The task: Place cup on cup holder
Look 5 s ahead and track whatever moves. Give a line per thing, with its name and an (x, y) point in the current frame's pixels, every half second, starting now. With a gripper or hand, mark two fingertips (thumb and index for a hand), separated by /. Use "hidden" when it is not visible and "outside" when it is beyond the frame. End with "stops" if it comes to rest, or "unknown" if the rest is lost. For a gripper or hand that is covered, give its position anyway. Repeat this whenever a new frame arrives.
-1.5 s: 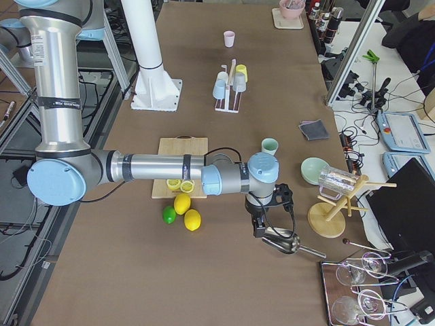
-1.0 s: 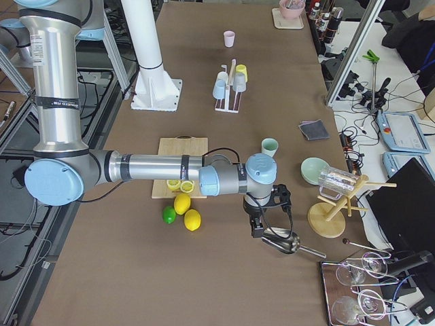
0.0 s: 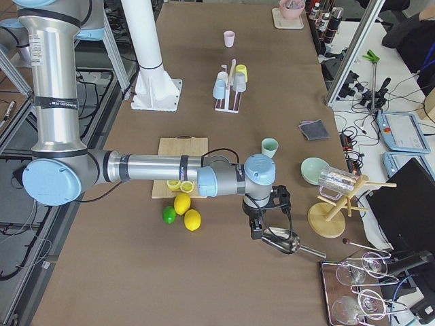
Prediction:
human hand: (433, 7)/(434, 10) (433, 7)/(434, 10) (433, 7)/(434, 10) (433, 7)/(434, 10) (433, 7)/(434, 10) (433, 7)/(434, 10) (433, 7)/(434, 10) (433, 7)/(434, 10) (420, 14)/(416, 19) outside outside
robot's right gripper: (250, 212)/(254, 235) (250, 212)/(254, 235) (249, 212)/(253, 236) (249, 213)/(253, 236) (249, 213)/(253, 236) (249, 213)/(253, 236) (249, 213)/(253, 236) (249, 213)/(253, 236) (253, 209)/(258, 232) (268, 191)/(273, 213) (273, 162)/(279, 181)

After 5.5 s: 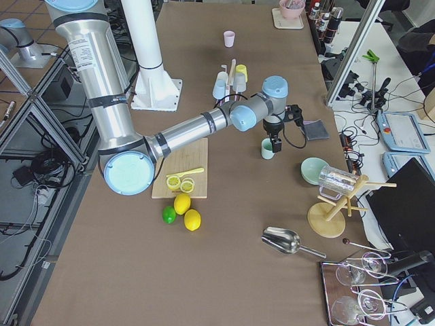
mint green cup: (269, 148) (269, 148) (269, 148) (269, 148) (269, 148) (269, 148) (269, 148) (269, 148) (270, 147) (273, 145) (277, 141)
robot's left gripper: outside/(253, 3) (261, 5)/(259, 11) (258, 19)/(255, 28) (249, 26)/(245, 35) (240, 31)/(235, 40) (236, 32)/(230, 39) (237, 31)/(229, 37) (239, 32)/(230, 38) (237, 34)/(228, 40) (236, 34)/(226, 39) (231, 34)/(222, 39)
robot's right gripper: (270, 135)/(275, 152) (271, 122)/(278, 137) (281, 121)/(289, 136) (281, 125)/(291, 138) (278, 135)/(289, 147) (273, 138)/(284, 150) (270, 141)/(282, 153) (265, 144)/(277, 155) (263, 146)/(275, 157) (262, 150)/(271, 158) (271, 139)/(280, 148)

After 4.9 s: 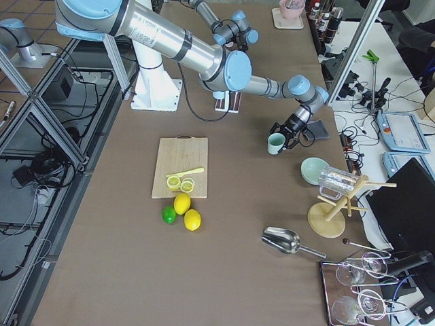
mint green cup: (276, 143) (284, 128) (291, 112) (297, 99) (298, 92) hidden hidden hidden hidden hidden hidden
pink cup: (228, 41) (226, 37) (223, 32) (220, 30) (219, 30) (225, 30) (224, 38) (224, 45) (224, 51) (224, 55) (224, 58)
robot's left gripper: (232, 35)/(222, 39) (228, 33)/(221, 36) (223, 25)/(216, 29) (220, 30)/(213, 33) (219, 34)/(211, 35) (229, 35)/(220, 36) (234, 41)/(225, 43) (231, 48)/(222, 51) (229, 56)/(220, 58) (229, 61)/(220, 63) (229, 61)/(221, 64)
robot's right gripper: (268, 143)/(278, 151) (281, 118)/(291, 126) (288, 108)/(299, 115) (294, 97)/(304, 104) (297, 86)/(307, 94) (287, 84)/(295, 93) (273, 62)/(280, 72) (255, 52)/(264, 61) (246, 54)/(256, 62) (243, 62)/(253, 69) (242, 67)/(252, 73)

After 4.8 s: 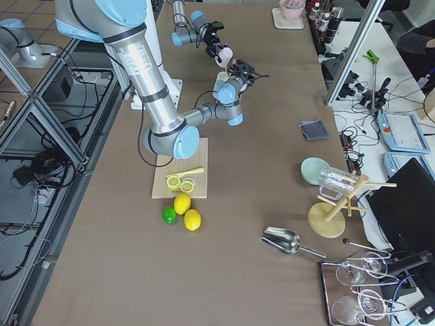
mint green cup: hidden hidden (243, 78) (243, 79) hidden hidden (238, 86) stops
pink cup: (224, 57) (225, 58) (225, 60) (226, 60) (224, 67) stops
robot's left gripper: (229, 61)/(221, 63) (229, 62)/(221, 65) (229, 63)/(221, 66) (231, 63)/(223, 66) (232, 61)/(221, 66) (232, 59)/(221, 64) (222, 58)/(210, 61) (219, 54)/(207, 57) (227, 49)/(216, 53) (235, 41)/(227, 46) (240, 21)/(236, 27)
robot's right gripper: (242, 66)/(252, 72) (244, 68)/(254, 74) (243, 72)/(253, 78) (242, 72)/(252, 78) (241, 72)/(253, 79) (249, 64)/(263, 74) (267, 52)/(280, 63) (267, 54)/(278, 66) (267, 74)/(277, 84) (263, 106)/(271, 117) (253, 137)/(256, 153)

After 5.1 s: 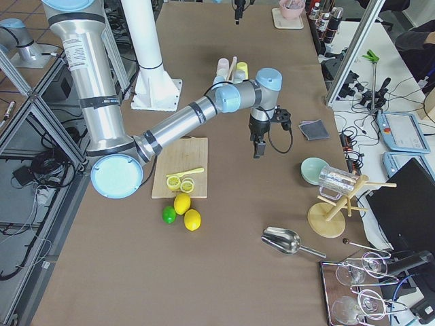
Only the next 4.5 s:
human hand: (429, 35)/(424, 41) (428, 40)/(424, 45) (428, 44)/(423, 48) (428, 44)/(423, 48) (428, 43)/(423, 48) (423, 48)/(419, 54) (416, 55)/(412, 62) (409, 63)/(406, 71) (392, 59)/(389, 67) (370, 49)/(365, 56)
robot's left gripper: (240, 18)/(237, 24) outside/(239, 4) outside outside outside stops
robot's right gripper: (252, 141)/(256, 158) (248, 168)/(252, 188) (247, 179)/(250, 200) (243, 187)/(244, 209) (240, 191)/(240, 214) stops

